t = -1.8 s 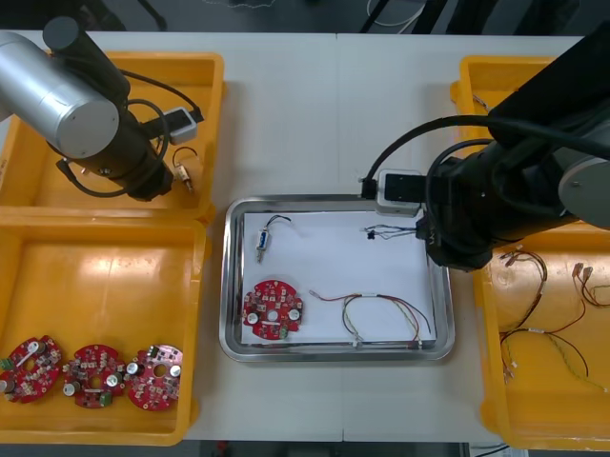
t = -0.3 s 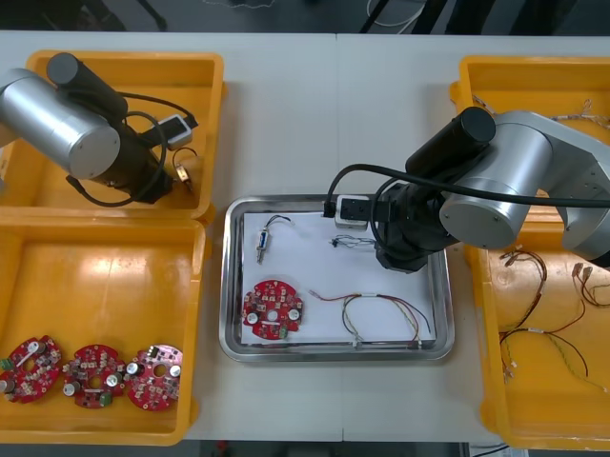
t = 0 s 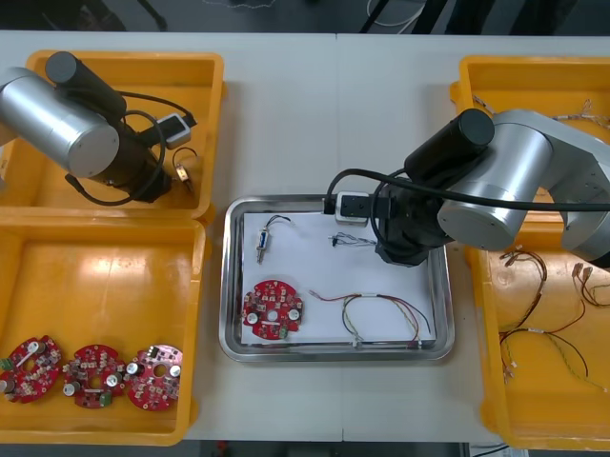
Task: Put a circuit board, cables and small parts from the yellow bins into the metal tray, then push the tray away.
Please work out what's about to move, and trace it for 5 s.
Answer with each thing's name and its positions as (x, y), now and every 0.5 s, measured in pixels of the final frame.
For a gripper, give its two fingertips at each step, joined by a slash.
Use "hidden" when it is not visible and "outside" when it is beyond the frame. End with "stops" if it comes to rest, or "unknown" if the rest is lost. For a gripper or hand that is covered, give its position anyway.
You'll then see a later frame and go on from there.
small blue solenoid with black wire: hidden (131, 178) (131, 178) (131, 176) (129, 171) (115, 179) (105, 190) (107, 187) (119, 175) stops
left gripper: (140, 189)/(152, 182) (141, 189)/(148, 184) (140, 189)/(147, 184) (135, 177)/(142, 173) (127, 161)/(133, 157) (110, 150)/(116, 146) (94, 139)/(100, 135) (93, 127)/(100, 123) (104, 124)/(110, 119) (115, 141)/(122, 136) (119, 161)/(125, 156)
right gripper: (386, 253)/(387, 236) (399, 252)/(400, 228) (464, 233)/(469, 207) (532, 212)/(543, 188) outside outside outside outside outside outside outside

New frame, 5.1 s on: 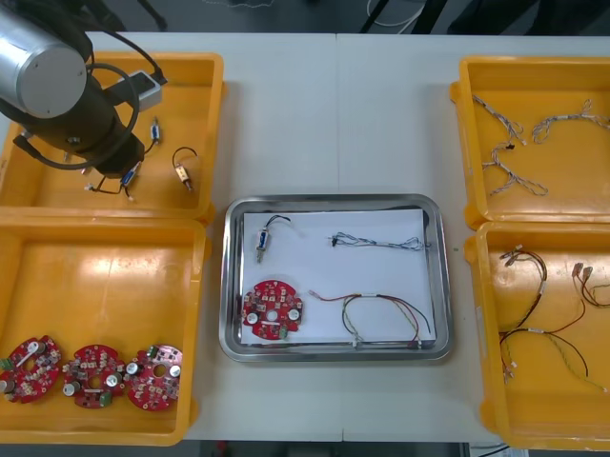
small metal solenoid with black wire: hidden (112, 187) (109, 188) (106, 188) (101, 189) (94, 191) (83, 189) (73, 177) (65, 155) (71, 139) (77, 125)
small blue solenoid with black wire: (122, 179) (121, 181) (121, 181) (121, 181) (119, 182) (112, 183) (98, 186) (86, 186) (85, 181) (87, 180) (90, 179)
left gripper: (119, 165)/(126, 160) (118, 181)/(125, 176) (116, 185)/(123, 181) (111, 185)/(118, 181) (104, 185)/(111, 181) (96, 188)/(103, 183) (87, 184)/(94, 180) (78, 171)/(85, 166) (67, 153)/(73, 149) (74, 136)/(80, 131) (80, 121)/(86, 116)

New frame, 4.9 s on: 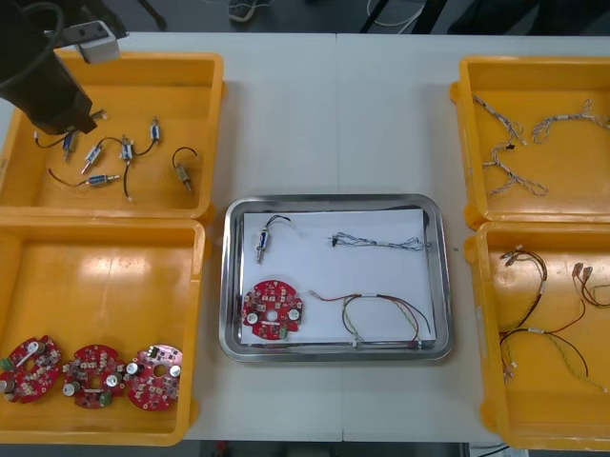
small metal solenoid with black wire: (76, 126) (78, 124) (109, 128) (163, 150) (218, 172) (261, 204) (282, 241) (290, 253) stops
left gripper: (79, 122)/(85, 117) (83, 118)/(89, 113) (114, 117)/(121, 114) (168, 137)/(176, 137) (222, 157)/(230, 159) (264, 189)/(273, 192) (284, 228)/(292, 232) (291, 244)/(300, 249) (290, 245)/(302, 253) (284, 240)/(305, 252) (263, 215)/(289, 226)

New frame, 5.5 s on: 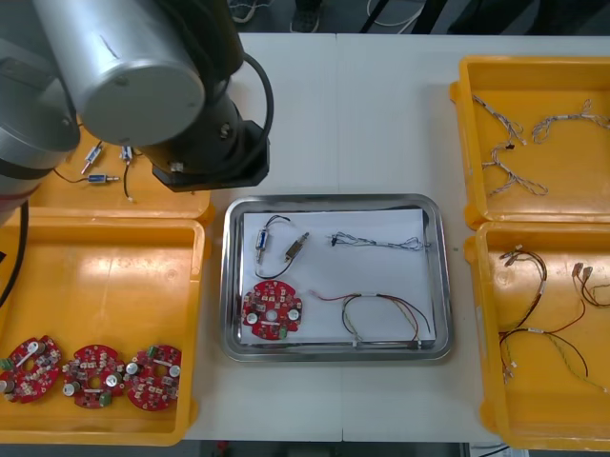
left gripper: (221, 169)/(252, 173) (133, 157)/(163, 144) (73, 184)/(99, 166) (50, 211)/(74, 193) (27, 238)/(50, 220) (16, 249)/(39, 230) stops
right gripper: outside (572, 289)/(587, 268) (493, 305)/(509, 283) (442, 328)/(452, 303) (390, 351)/(395, 322) (362, 363)/(363, 335) (350, 369)/(350, 341) (339, 371)/(338, 346) (335, 365)/(334, 349) (335, 355)/(334, 349) (335, 357)/(334, 350)

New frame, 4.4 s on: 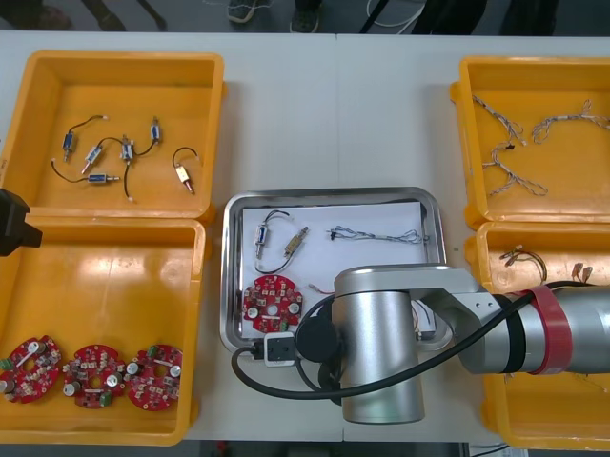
grey cable bundle: (378, 235) (378, 237) (379, 224) (379, 199) (378, 170) (379, 141) (381, 118) (383, 98) (384, 89) (385, 84) (385, 84)
small metal solenoid with black wire: (289, 248) (288, 250) (292, 236) (295, 209) (295, 178) (297, 146) (299, 121) (302, 99) (304, 89) (306, 84) (306, 84)
metal tray: (335, 271) (335, 272) (337, 258) (337, 231) (336, 199) (335, 166) (335, 140) (336, 117) (338, 108) (339, 102) (339, 102)
right gripper: (335, 355)/(334, 348) (335, 356)/(334, 350) (336, 340)/(335, 334) (336, 311)/(336, 304) (334, 275)/(334, 268) (331, 237)/(331, 230) (330, 207)/(331, 200) (330, 181)/(331, 174) (332, 171)/(333, 165) (333, 168)/(335, 157) (329, 176)/(332, 155)

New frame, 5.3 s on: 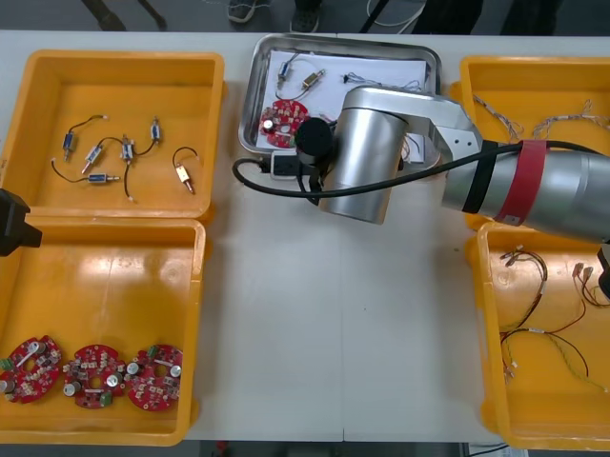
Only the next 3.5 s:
right gripper: (324, 183)/(327, 158) (323, 218)/(325, 191) (385, 260)/(395, 233) (440, 257)/(457, 234) (544, 249)/(561, 228) (591, 253)/(603, 235) outside outside

